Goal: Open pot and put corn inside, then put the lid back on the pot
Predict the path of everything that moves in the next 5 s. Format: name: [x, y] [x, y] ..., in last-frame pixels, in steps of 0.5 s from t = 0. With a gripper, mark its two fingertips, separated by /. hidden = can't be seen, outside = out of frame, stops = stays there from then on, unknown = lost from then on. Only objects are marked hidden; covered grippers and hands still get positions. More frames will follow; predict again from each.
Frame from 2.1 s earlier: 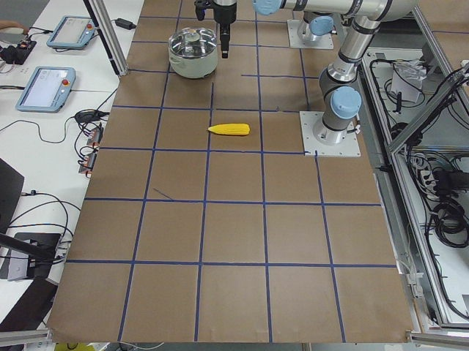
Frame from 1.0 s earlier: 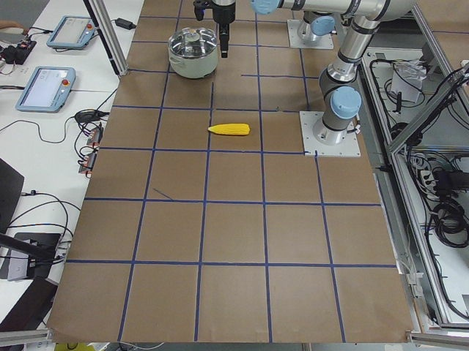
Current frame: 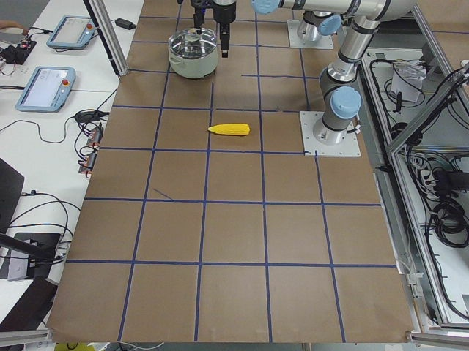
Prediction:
glass pot lid: [193, 42] [193, 42] [193, 42] [193, 42] [193, 40] [194, 28] hidden hidden hidden hidden hidden
robot's left gripper: [225, 58]/[225, 43] [225, 58]/[225, 43] [226, 59]/[226, 44] [226, 59]/[226, 45] [226, 59]/[226, 44] [225, 58]/[225, 44] [228, 61]/[228, 47] [229, 88]/[230, 73] [227, 115]/[228, 100] [227, 129]/[228, 114] [232, 136]/[232, 120]
robot's right gripper: [200, 35]/[204, 25] [196, 37]/[199, 27] [195, 38]/[198, 28] [193, 38]/[196, 29] [193, 37]/[195, 31] [194, 29]/[196, 23] outside outside outside stops

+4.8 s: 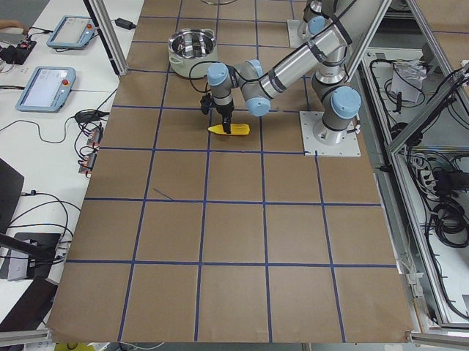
yellow corn cob: [230, 129] [230, 129] [222, 119] [214, 108] [200, 77] [187, 47] [188, 45] [188, 43] [189, 44] [191, 48] [193, 51]
robot's left gripper: [230, 134]/[230, 118] [234, 137]/[234, 122] [232, 132]/[232, 126] [220, 115]/[220, 110] [202, 81]/[202, 76] [191, 53]/[191, 49] [190, 48]/[190, 44] [191, 47]/[192, 44] [192, 51]/[194, 42] [189, 50]/[191, 37] [196, 62]/[198, 48]

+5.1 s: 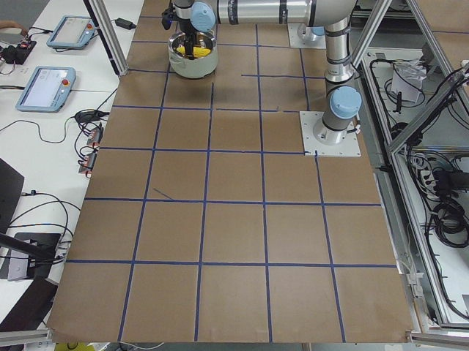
robot's left gripper: [199, 64]/[201, 49] [216, 54]/[217, 39] [218, 51]/[219, 36] [215, 52]/[216, 37] stops
robot's right gripper: outside [198, 23]/[198, 17] [195, 37]/[195, 31] stops

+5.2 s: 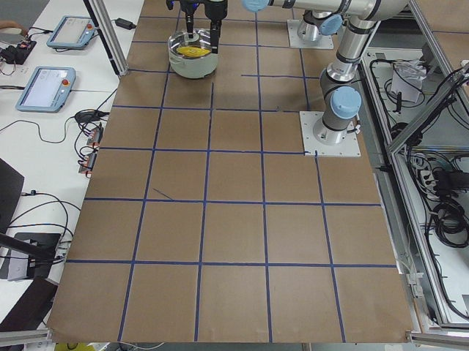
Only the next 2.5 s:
robot's right gripper: [192, 37]/[193, 29] [192, 37]/[192, 30] [192, 36]/[192, 30] [192, 36]/[192, 28] [187, 24]/[187, 15] outside

